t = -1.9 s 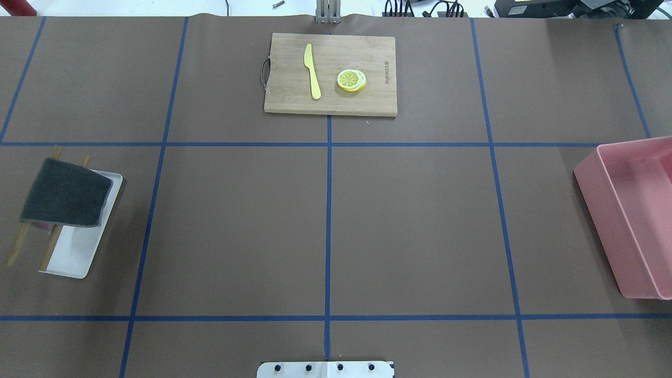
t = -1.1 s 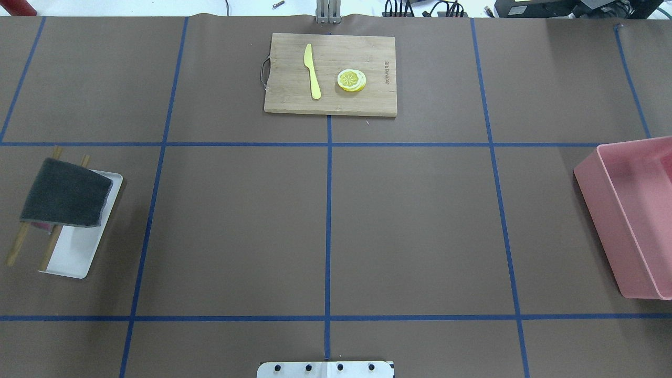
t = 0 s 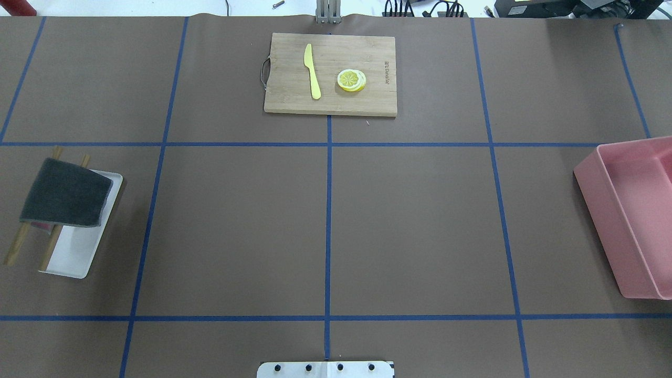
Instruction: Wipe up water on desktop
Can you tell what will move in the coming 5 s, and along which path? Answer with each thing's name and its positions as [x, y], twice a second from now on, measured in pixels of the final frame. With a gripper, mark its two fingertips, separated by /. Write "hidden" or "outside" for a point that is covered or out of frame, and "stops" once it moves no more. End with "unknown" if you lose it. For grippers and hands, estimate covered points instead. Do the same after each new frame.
dark grey cloth: [66, 194] [66, 194] [66, 194] [66, 194] [66, 194] [66, 194] [66, 194] [66, 192] [67, 185] [89, 158] [118, 122]
robot's left gripper: outside outside outside outside/[7, 146] [18, 160]/[45, 162] [38, 166]/[52, 168] [45, 167]/[50, 168] [47, 166]/[48, 167] [50, 162]/[51, 162] [69, 139]/[70, 139] [98, 96]/[99, 96]
robot's right gripper: outside outside outside outside outside outside outside outside outside [643, 134]/outside [538, 124]/[569, 106]

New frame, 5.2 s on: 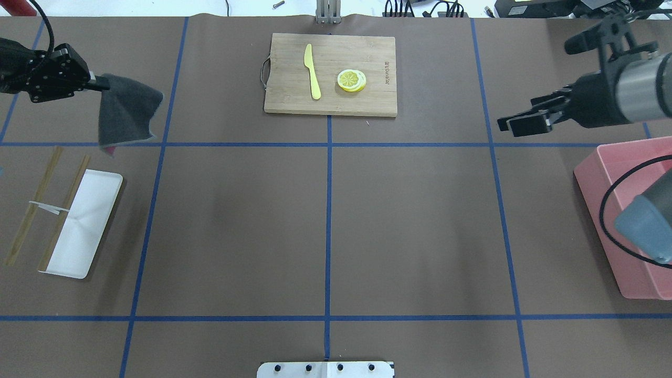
dark grey cloth: [128, 109] [165, 107] [235, 140] [275, 185] [298, 205] [302, 211] [305, 214] [309, 214] [309, 213] [325, 207] [361, 197]
robot's left gripper: [107, 86]/[108, 85] [144, 80]/[145, 79] [218, 114]/[218, 113] [270, 162]/[271, 162] [292, 181]/[293, 181] [297, 186]/[298, 186] [304, 190]/[304, 190] [308, 189]/[309, 189] [309, 189]/[309, 189] [309, 188]/[310, 188] [282, 161]/[301, 161]
robot's right gripper: [499, 125]/[530, 106] [399, 136]/[431, 112] [369, 148]/[396, 115] [358, 166]/[378, 127] [347, 195]/[361, 155] [348, 204]/[358, 166] [348, 206]/[356, 173] [345, 214]/[354, 179] [351, 198]/[353, 192] [355, 191]/[355, 190] [364, 172]/[364, 171]

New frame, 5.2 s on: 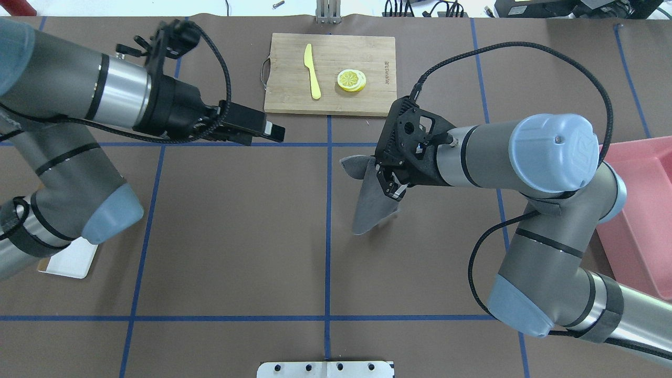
dark grey cloth: [373, 193] [378, 165] [405, 147] [446, 154] [470, 185] [482, 202] [463, 205] [347, 216] [335, 222] [354, 225] [407, 223]
robot's left gripper: [258, 142]/[285, 139] [172, 82]/[201, 78] [70, 53]/[104, 57] outside outside outside outside outside outside stops
robot's right gripper: [370, 164]/[371, 163] [395, 136]/[396, 136] [436, 113]/[437, 112] [466, 123]/[466, 123] [507, 156]/[508, 155] [535, 189]/[536, 188] [454, 201]/[455, 200] [338, 214]/[339, 214] [290, 220]/[291, 220] [392, 227]/[393, 227] [512, 219]/[513, 219]

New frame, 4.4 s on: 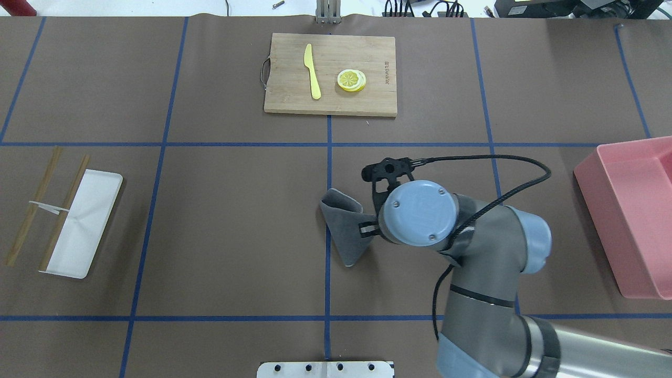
dark grey cloth: [349, 226] [402, 223] [455, 220] [486, 219] [366, 233] [325, 235] [363, 235] [447, 244] [506, 247] [486, 217] [459, 174]
robot's right gripper: [381, 228]/[382, 228] [500, 220]/[501, 220] [583, 211]/[584, 211] [509, 210]/[510, 210] [358, 225]/[359, 225] [307, 225]/[308, 225] [396, 241]/[398, 241] [511, 251]/[512, 250] [573, 237]/[574, 237] [515, 210]/[516, 210] [513, 160]/[514, 159]

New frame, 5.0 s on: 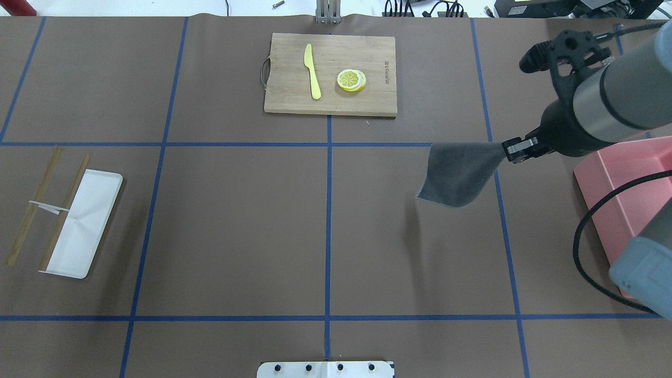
dark grey cloth: [458, 172] [539, 177] [620, 183] [667, 186] hidden [667, 257] [664, 268] [657, 257] stops
robot's right gripper: [516, 157]/[517, 157] [637, 127]/[638, 127] outside outside outside outside outside outside outside outside outside

